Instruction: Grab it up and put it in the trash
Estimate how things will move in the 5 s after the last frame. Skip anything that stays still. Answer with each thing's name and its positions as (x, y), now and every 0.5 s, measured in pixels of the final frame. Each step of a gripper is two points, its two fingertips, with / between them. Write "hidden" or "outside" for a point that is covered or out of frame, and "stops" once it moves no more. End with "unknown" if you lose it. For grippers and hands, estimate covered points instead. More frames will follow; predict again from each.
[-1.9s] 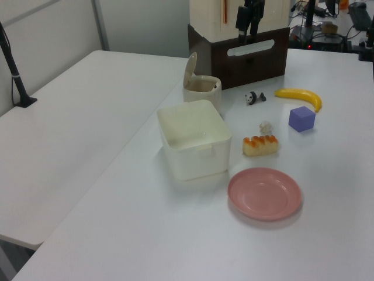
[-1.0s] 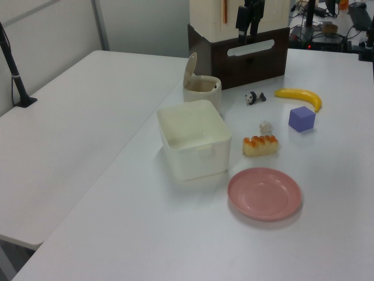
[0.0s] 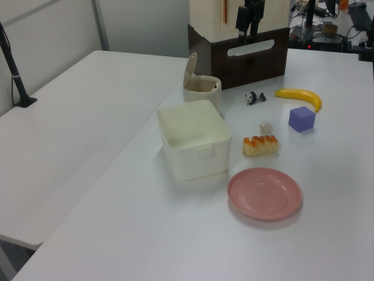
gripper: (253, 35)/(242, 43) (253, 36)/(242, 43) (253, 37)/(242, 45) (253, 37)/(243, 45) (254, 47)/(246, 58) (256, 58)/(251, 72) (257, 85)/(255, 101) (259, 111)/(259, 127) (264, 111)/(264, 128) (267, 114)/(268, 130) (269, 120)/(269, 130)

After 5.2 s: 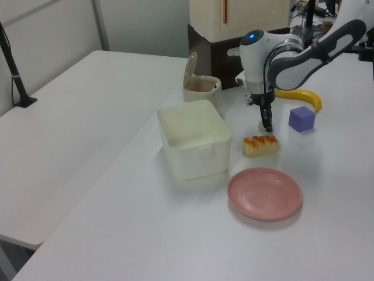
crumpled white paper ball: (265, 126) (264, 126) (252, 112) (229, 82) (214, 66) (206, 73) hidden hidden hidden hidden hidden
gripper: (269, 121)/(270, 130) (269, 125)/(270, 128) (257, 113)/(257, 116) (235, 83)/(234, 86) (219, 69)/(218, 72) (211, 78)/(210, 80) (211, 78)/(208, 83) (213, 69)/(205, 79) (237, 70)/(230, 83) (252, 41)/(243, 50) (253, 40)/(242, 48)

